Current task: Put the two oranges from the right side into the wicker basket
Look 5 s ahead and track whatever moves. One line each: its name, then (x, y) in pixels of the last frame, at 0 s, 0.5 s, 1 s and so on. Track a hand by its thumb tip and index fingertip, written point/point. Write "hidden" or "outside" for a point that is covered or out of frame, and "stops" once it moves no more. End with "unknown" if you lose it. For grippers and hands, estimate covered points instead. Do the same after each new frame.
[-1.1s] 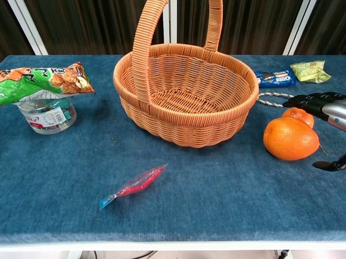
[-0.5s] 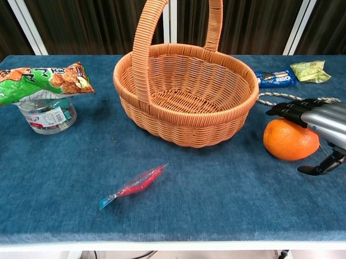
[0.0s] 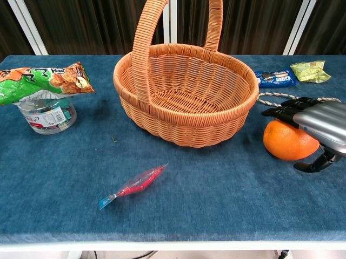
large orange: (291, 139) (294, 139) (314, 79) (255, 58) (198, 71) (171, 81) (157, 90) (162, 94) stops
small orange: hidden hidden (297, 122) (297, 122) (297, 122) (297, 122) (297, 122) (297, 122) (297, 122) (299, 123) (302, 109)
right robot hand: (294, 166)/(262, 113) (292, 158)/(269, 126) (312, 106)/(284, 67) (252, 81)/(230, 41) (196, 89)/(178, 54) (177, 96)/(158, 61) (185, 95)/(161, 50) (257, 90)/(236, 35) (310, 117)/(288, 68) (305, 141)/(285, 107) (293, 124)/(281, 108)

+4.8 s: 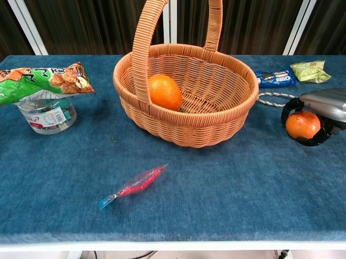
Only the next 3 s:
small orange: (303, 125) (302, 85) (233, 66) (200, 84) (194, 109) (190, 110) (191, 110)
right robot hand: (296, 139)/(283, 124) (289, 101)/(277, 84) (223, 85)/(213, 70) (195, 102)/(184, 89) (219, 97)/(197, 60) (295, 77)/(280, 28) outside

